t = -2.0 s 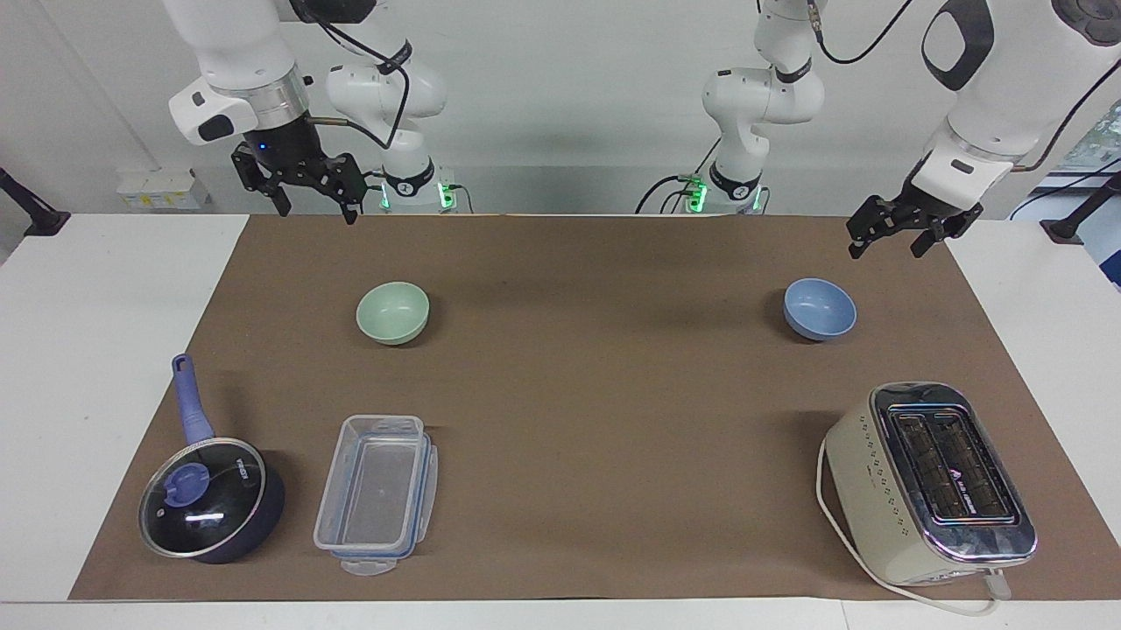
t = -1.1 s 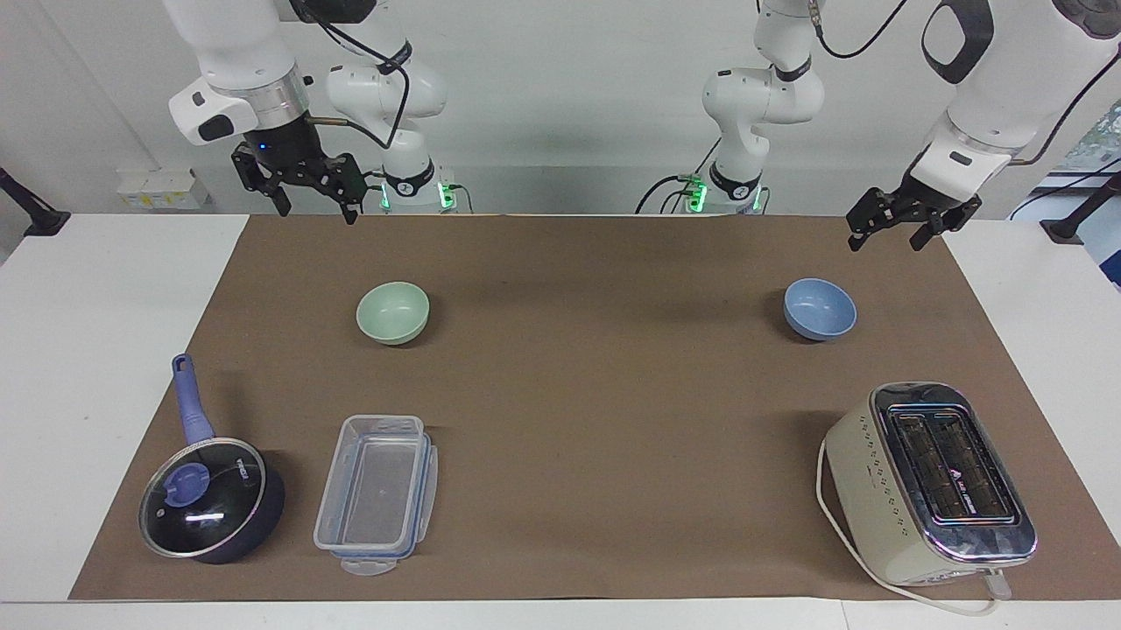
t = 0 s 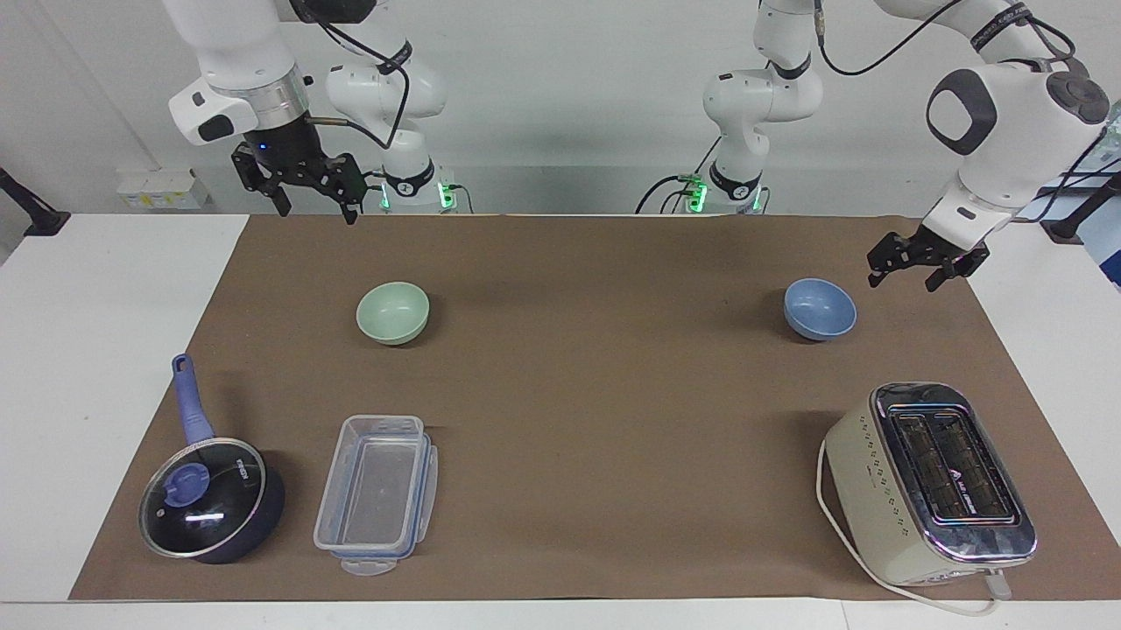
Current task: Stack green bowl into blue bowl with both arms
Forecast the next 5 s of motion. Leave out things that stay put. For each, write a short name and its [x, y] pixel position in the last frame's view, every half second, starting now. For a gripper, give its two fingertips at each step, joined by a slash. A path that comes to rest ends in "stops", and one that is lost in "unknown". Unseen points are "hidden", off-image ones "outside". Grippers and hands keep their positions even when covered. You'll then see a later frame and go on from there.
blue bowl: [820, 310] [820, 310] [820, 310] [820, 310] [815, 308] [813, 309] [827, 298] [813, 294] [755, 294] [672, 290] [612, 289]
robot's left gripper: [876, 283]/[929, 287] [859, 299]/[908, 303] [838, 307]/[883, 310] [822, 312]/[866, 316] [827, 317]/[844, 318] [837, 316]/[841, 316] [856, 306]/[858, 306] [847, 301]/[850, 302] [783, 304]/[786, 304] [695, 297]/[697, 297] [638, 296]/[641, 296]

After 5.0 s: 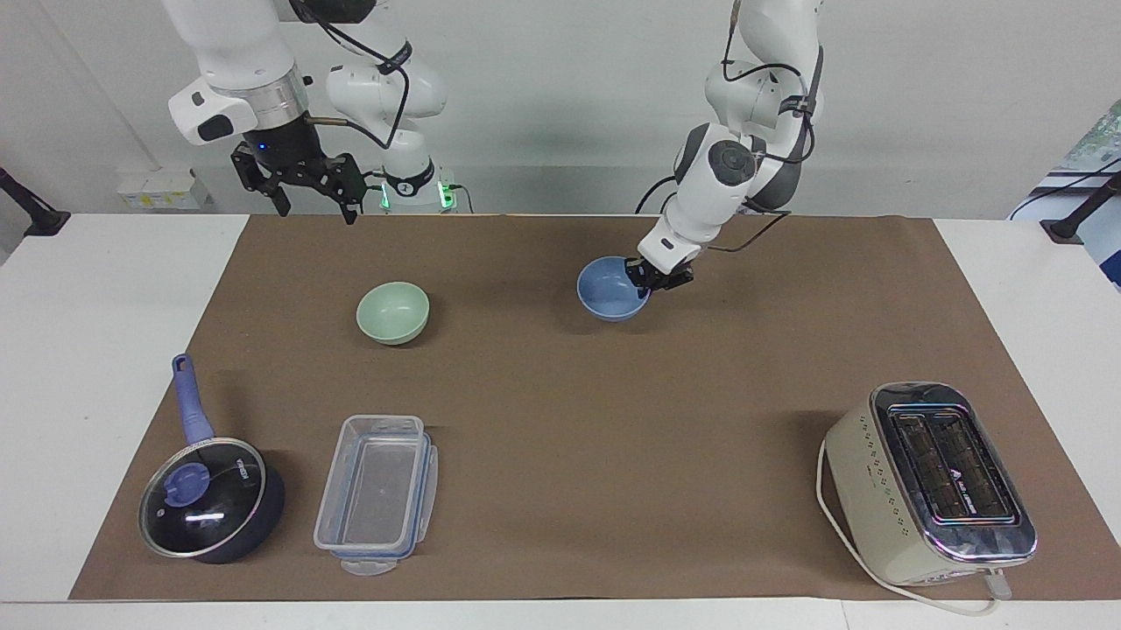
robot's left gripper: [640, 296]/[643, 296] [621, 295]/[633, 296] [634, 294]/[676, 297] [737, 296]/[783, 297] [818, 282]/[870, 280] [840, 260]/[895, 257] [838, 267]/[895, 265] [845, 261]/[903, 260] stops
robot's right gripper: [288, 211]/[350, 219] [288, 211]/[349, 219] [288, 211]/[349, 219] [288, 211]/[349, 219] [288, 211]/[349, 219] [268, 215]/[328, 225] [288, 257]/[344, 262] [314, 293]/[363, 295] [332, 309]/[376, 309] [345, 317]/[375, 318] [364, 318]/[367, 318]

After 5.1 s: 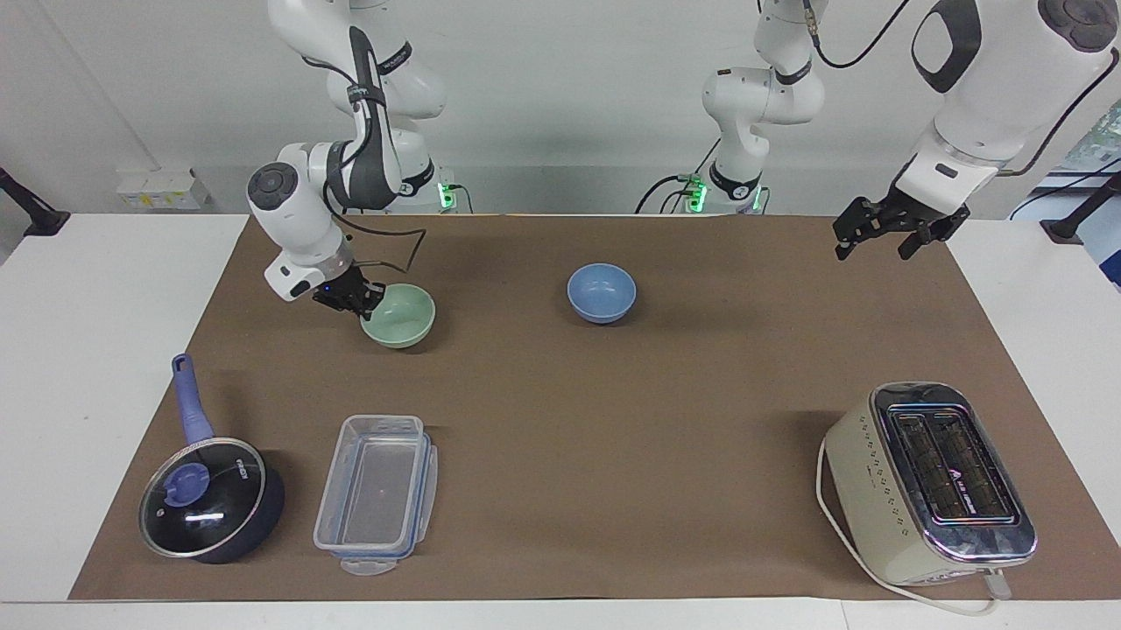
green bowl: [398, 315] [466, 290] [550, 272] [596, 280] [599, 278] [599, 280] [602, 284] stops
robot's right gripper: [366, 316]/[369, 316] [432, 290]/[435, 290] [512, 277]/[514, 277] [562, 285]/[564, 285] [565, 283]/[567, 283] [564, 283]/[566, 283] [567, 288]/[569, 287] [572, 289]/[574, 289] [567, 289]/[578, 288] [556, 287]/[587, 284] [450, 276]/[500, 276]

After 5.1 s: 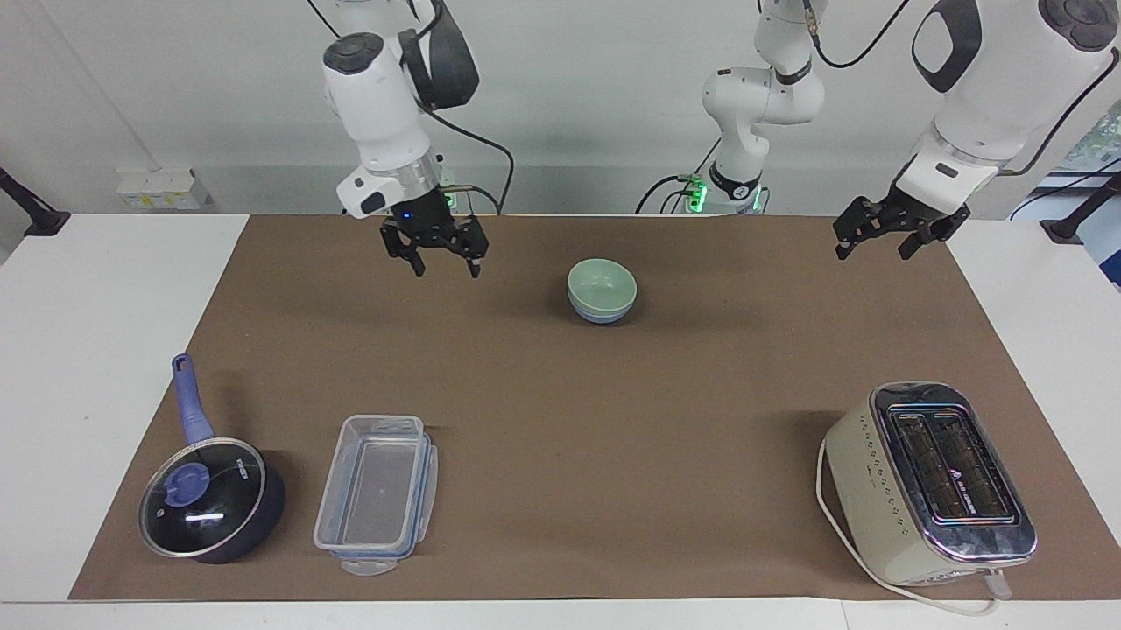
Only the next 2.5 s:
robot's right gripper: [422, 273]/[473, 274] [331, 234]/[389, 239] [294, 226]/[357, 235] [300, 229]/[361, 237] [292, 224]/[354, 231] [289, 226]/[351, 234]

